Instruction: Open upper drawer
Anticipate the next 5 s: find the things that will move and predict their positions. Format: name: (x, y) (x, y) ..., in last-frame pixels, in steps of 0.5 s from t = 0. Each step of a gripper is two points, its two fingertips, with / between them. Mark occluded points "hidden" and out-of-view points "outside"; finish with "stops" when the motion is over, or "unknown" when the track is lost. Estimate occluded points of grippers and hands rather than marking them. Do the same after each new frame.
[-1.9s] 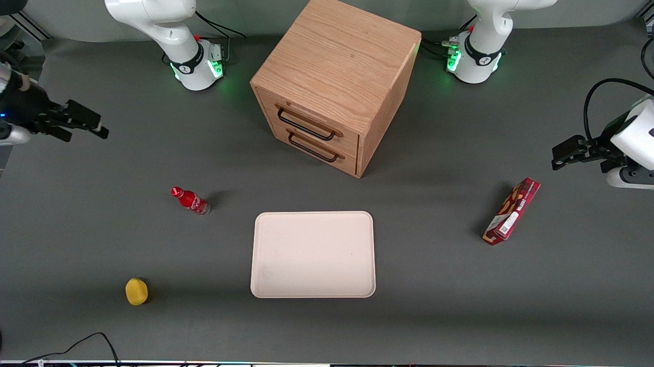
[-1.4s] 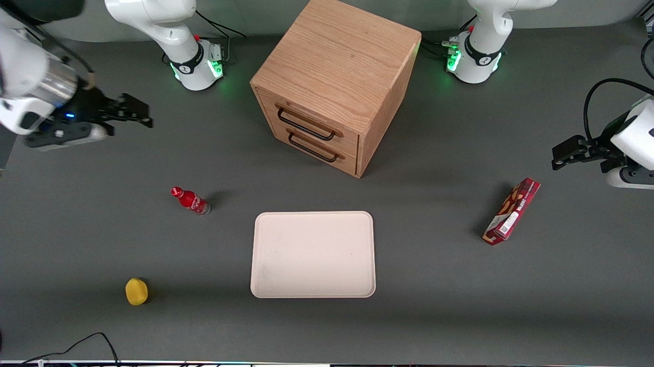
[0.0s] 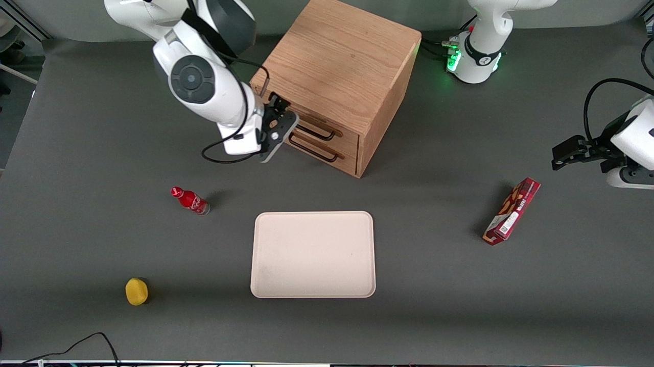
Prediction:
wooden upper drawer with black handle: (330, 85) (330, 85) (330, 85) (330, 85) (330, 85) (330, 85) (329, 87) (326, 90) (323, 95) (320, 100) (317, 107)
gripper: (263, 143)/(284, 116) (282, 142)/(301, 115) (289, 147)/(308, 120) (290, 152)/(309, 125) (291, 154)/(309, 127) (293, 157)/(311, 130) (295, 159)/(312, 133) (292, 169)/(309, 143) (288, 174)/(304, 147) (284, 177)/(301, 150) (278, 183)/(295, 156)

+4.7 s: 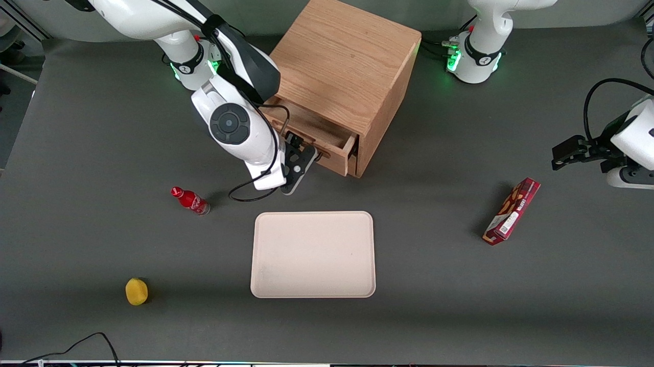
wooden upper drawer with black handle: (319, 103) (315, 110) (311, 117) (308, 121) (302, 130) (296, 138) (291, 146) (287, 154) (283, 159) stops
gripper: (281, 180)/(298, 153) (274, 186)/(292, 159) (264, 194)/(283, 167) (264, 199)/(283, 172) (257, 211)/(277, 185) (249, 220)/(269, 193) (239, 229)/(260, 202) (232, 237)/(253, 209) (226, 242)/(246, 214) (215, 242)/(237, 212) (194, 221)/(217, 190)

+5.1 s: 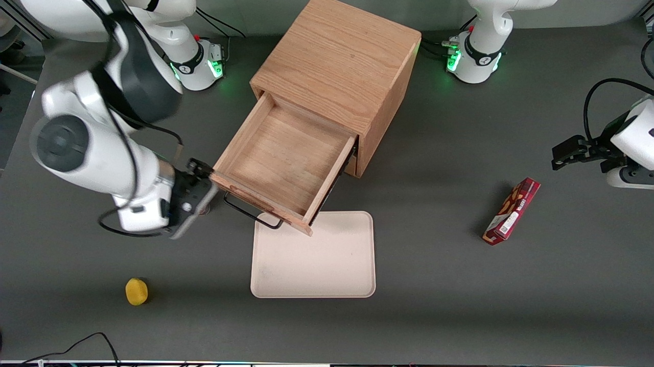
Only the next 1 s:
gripper: (185, 216)/(210, 185) (123, 178)/(157, 151) (74, 140)/(112, 119)

